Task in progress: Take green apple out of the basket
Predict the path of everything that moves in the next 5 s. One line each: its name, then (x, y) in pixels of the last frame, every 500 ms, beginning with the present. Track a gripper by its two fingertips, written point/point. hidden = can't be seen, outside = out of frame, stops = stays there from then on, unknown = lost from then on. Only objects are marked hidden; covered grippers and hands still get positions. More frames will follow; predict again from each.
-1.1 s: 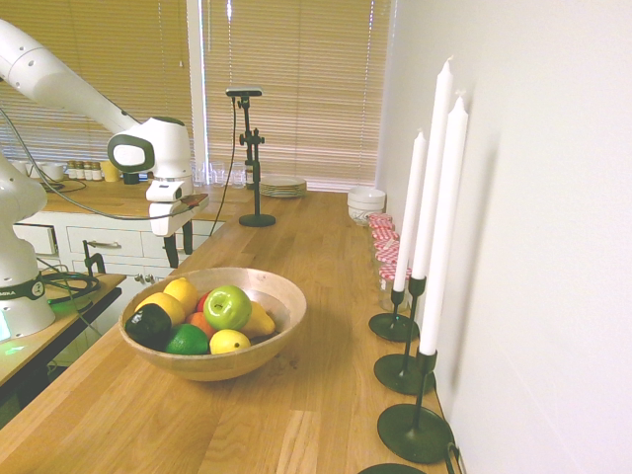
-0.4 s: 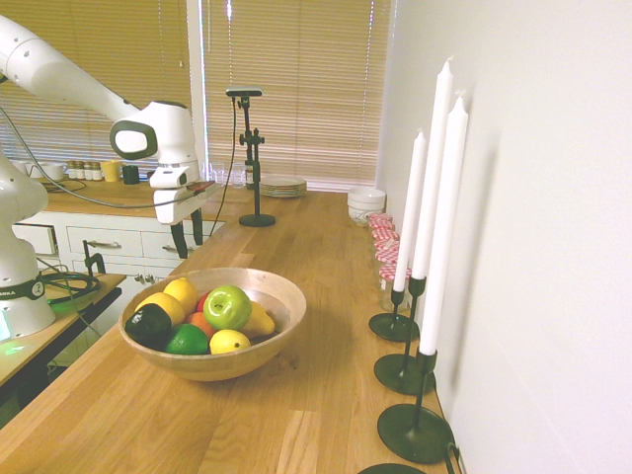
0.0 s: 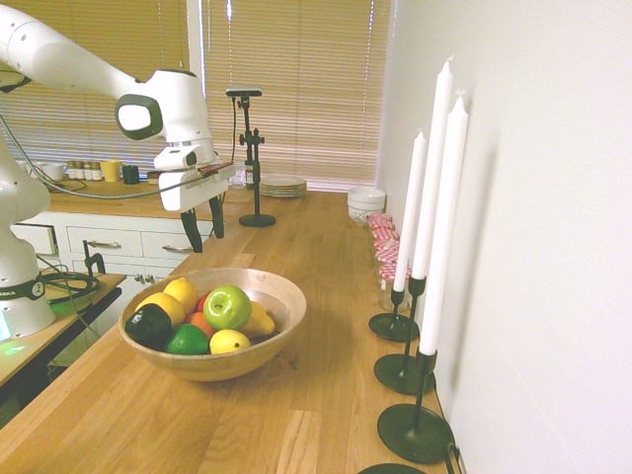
green apple: (227, 308) (227, 308) (227, 308) (222, 310) (223, 310) (227, 296) (248, 241) (271, 209) (275, 238) (271, 267) (269, 275)
robot gripper: (199, 252)/(220, 237) (193, 265)/(224, 246) (192, 295)/(228, 271) (206, 325)/(239, 298) (209, 334)/(240, 307) (216, 318)/(244, 293) (242, 259)/(263, 235) (268, 223)/(280, 203) (274, 251)/(282, 232) (269, 280)/(278, 261) (267, 289)/(276, 269)

